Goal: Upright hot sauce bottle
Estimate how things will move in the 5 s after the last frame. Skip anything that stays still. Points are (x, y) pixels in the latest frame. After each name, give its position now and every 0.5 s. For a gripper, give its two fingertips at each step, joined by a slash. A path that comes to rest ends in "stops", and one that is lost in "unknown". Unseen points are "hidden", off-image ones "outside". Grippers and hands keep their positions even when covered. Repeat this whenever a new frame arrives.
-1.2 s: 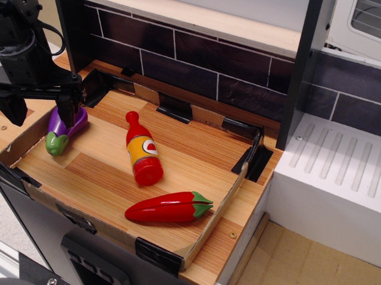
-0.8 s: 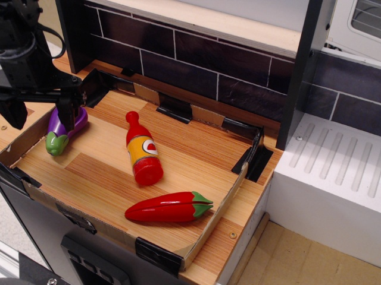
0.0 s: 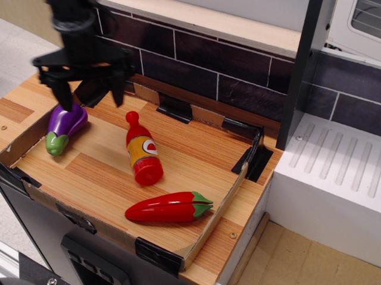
red hot sauce bottle: (143, 151) (143, 151) (143, 151) (143, 151) (142, 151) (132, 141) (118, 110) (111, 83) (113, 82) (119, 86) (121, 91)
black robot gripper: (68, 110)/(118, 106) (95, 115)/(142, 109) (105, 121)/(149, 113) (113, 127)/(148, 121) (124, 134)/(145, 130) (114, 120)/(136, 116) (100, 84)/(121, 79) (93, 55)/(111, 50) (95, 54)/(114, 49) (102, 61)/(120, 55) (106, 67)/(125, 61)

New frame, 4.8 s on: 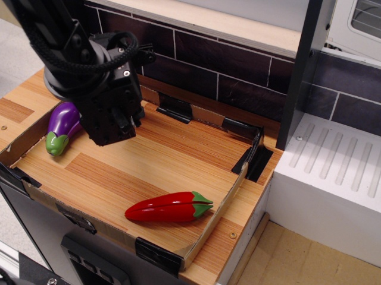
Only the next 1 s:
black robot gripper: (106, 66)/(124, 61) (107, 68)/(126, 63) (96, 72)/(139, 62)

